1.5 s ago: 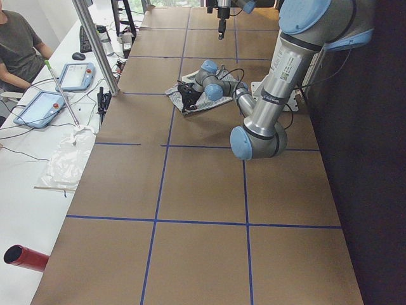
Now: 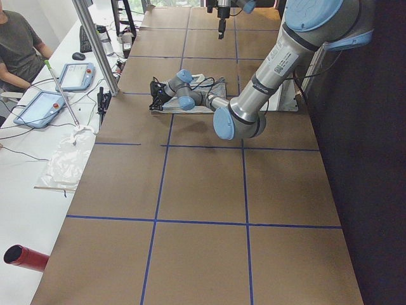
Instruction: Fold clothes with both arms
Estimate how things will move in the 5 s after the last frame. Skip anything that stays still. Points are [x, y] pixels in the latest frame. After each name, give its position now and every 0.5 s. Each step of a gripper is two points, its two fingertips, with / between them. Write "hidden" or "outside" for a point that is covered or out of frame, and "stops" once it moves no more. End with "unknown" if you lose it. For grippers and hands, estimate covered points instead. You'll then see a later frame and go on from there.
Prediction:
robot's left gripper: [151, 110]/[151, 109] [149, 114]/[149, 103] [158, 108]/[158, 96] [172, 104]/[172, 92] [183, 105]/[182, 93] stops
robot's right gripper: [220, 41]/[222, 40] [218, 43]/[220, 41] [213, 53]/[214, 50] [208, 68]/[207, 62] [215, 80]/[213, 72] [218, 84]/[215, 75] [218, 85]/[215, 76] [218, 84]/[216, 75] [216, 80]/[213, 70] [215, 70]/[211, 61] [209, 76]/[205, 68]

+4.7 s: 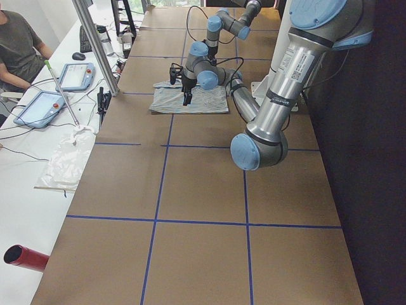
robot's right gripper: [213, 71]/[209, 63] [208, 79]/[204, 70] [212, 83]/[208, 74] [215, 83]/[211, 74] [216, 83]/[212, 74] [217, 84]/[213, 75] [219, 84]/[215, 75] [218, 82]/[214, 73] [218, 75]/[214, 66] [213, 73]/[209, 63] [203, 84]/[200, 74]

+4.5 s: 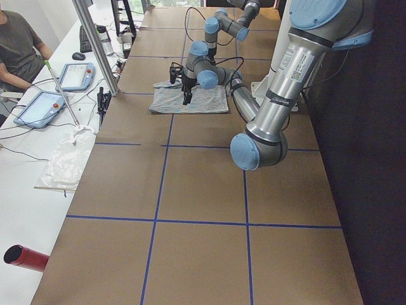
robot's right gripper: [212, 73]/[209, 64] [203, 84]/[200, 74] [202, 86]/[199, 76] [202, 85]/[199, 75] [196, 78]/[193, 68] [189, 66]/[186, 57] [182, 78]/[178, 69] [187, 86]/[182, 76] [187, 86]/[183, 76] [183, 81]/[179, 71] [176, 66]/[172, 56]

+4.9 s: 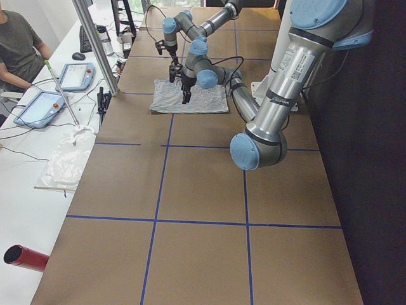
robot's left gripper: [184, 104]/[183, 92] [187, 103]/[185, 91] [206, 102]/[200, 90] [226, 108]/[218, 99] [230, 113]/[221, 104] [228, 113]/[221, 106] [225, 111]/[224, 110] [226, 108]/[226, 108] stops
robot's right gripper: [177, 67]/[172, 57] [176, 64]/[172, 55] [190, 63]/[190, 55] [199, 65]/[199, 58] [200, 66]/[200, 58] [200, 66]/[200, 59] [200, 66]/[201, 59] [201, 67]/[202, 60] [207, 74]/[212, 67] [217, 83]/[224, 76] [218, 86]/[225, 79]

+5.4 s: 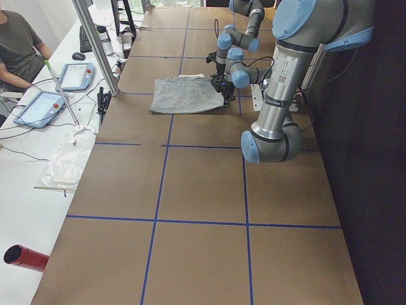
robot's left gripper: [226, 105]/[225, 105] [226, 105]/[226, 104] [226, 104]/[226, 104] [226, 104]/[226, 104] [226, 104]/[225, 104] [227, 102]/[227, 102] [237, 97]/[237, 97] [233, 91]/[233, 91] [217, 95]/[217, 95] [196, 98]/[196, 97] [164, 112]/[161, 104]
robot's right gripper: [217, 86]/[225, 79] [217, 87]/[225, 80] [218, 87]/[224, 81] [219, 86]/[222, 83] [220, 85]/[220, 85] [220, 84]/[220, 83] [227, 81]/[228, 80] [224, 78]/[225, 78] [212, 80]/[213, 80] [193, 80]/[194, 80] [168, 82]/[172, 79]

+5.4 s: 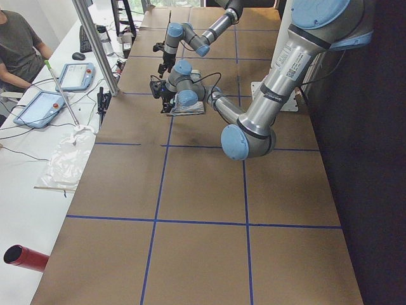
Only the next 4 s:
striped shirt: [186, 95] [186, 95] [186, 95] [183, 94] [179, 91] [175, 88] stops
robot's left gripper: [163, 113]/[158, 100] [167, 110]/[162, 97] [166, 111]/[161, 97] [165, 111]/[160, 97] [165, 110]/[160, 97] [165, 110]/[160, 97] [164, 111]/[159, 97] [149, 118]/[148, 103] [124, 151]/[131, 135]
robot's right gripper: [162, 79]/[170, 74] [170, 80]/[175, 73] [182, 88]/[182, 79] [179, 90]/[177, 80] [168, 84]/[166, 73] [160, 77]/[158, 67] [156, 69]/[154, 60] [160, 48]/[159, 41] [171, 21]/[169, 14]

